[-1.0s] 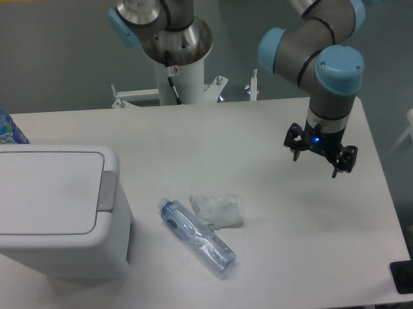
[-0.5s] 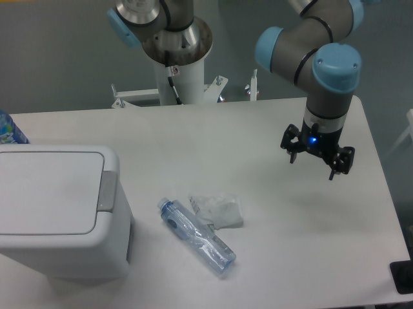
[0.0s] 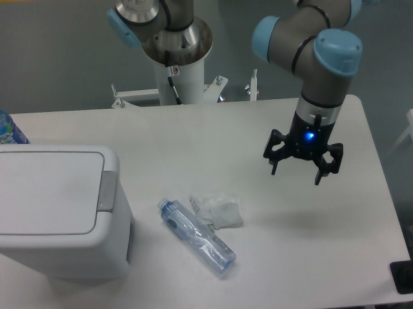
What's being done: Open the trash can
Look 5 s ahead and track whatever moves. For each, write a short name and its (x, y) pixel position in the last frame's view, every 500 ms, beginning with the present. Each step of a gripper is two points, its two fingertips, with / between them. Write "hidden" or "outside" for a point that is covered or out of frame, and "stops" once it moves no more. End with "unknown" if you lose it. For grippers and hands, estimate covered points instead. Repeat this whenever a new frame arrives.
gripper: (315, 181)/(275, 171) (300, 189)/(259, 186) (252, 206)/(206, 202) (188, 203)/(137, 191) (163, 204)/(114, 191) (162, 203)/(114, 191) (165, 210)/(117, 197) (164, 210)/(117, 197) stops

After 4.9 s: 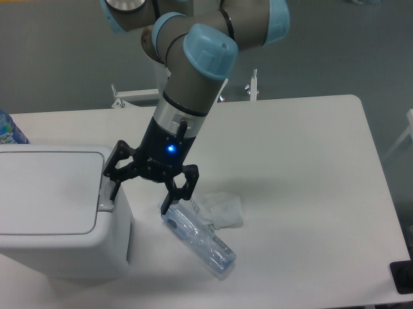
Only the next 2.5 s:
white trash can lid: (49, 192) (23, 184) (3, 178) stops
gripper: (161, 211)/(114, 198) (162, 211)/(115, 199) (160, 210)/(112, 197) (218, 208)/(168, 197) (323, 185)/(278, 174) (359, 177)/(317, 168)

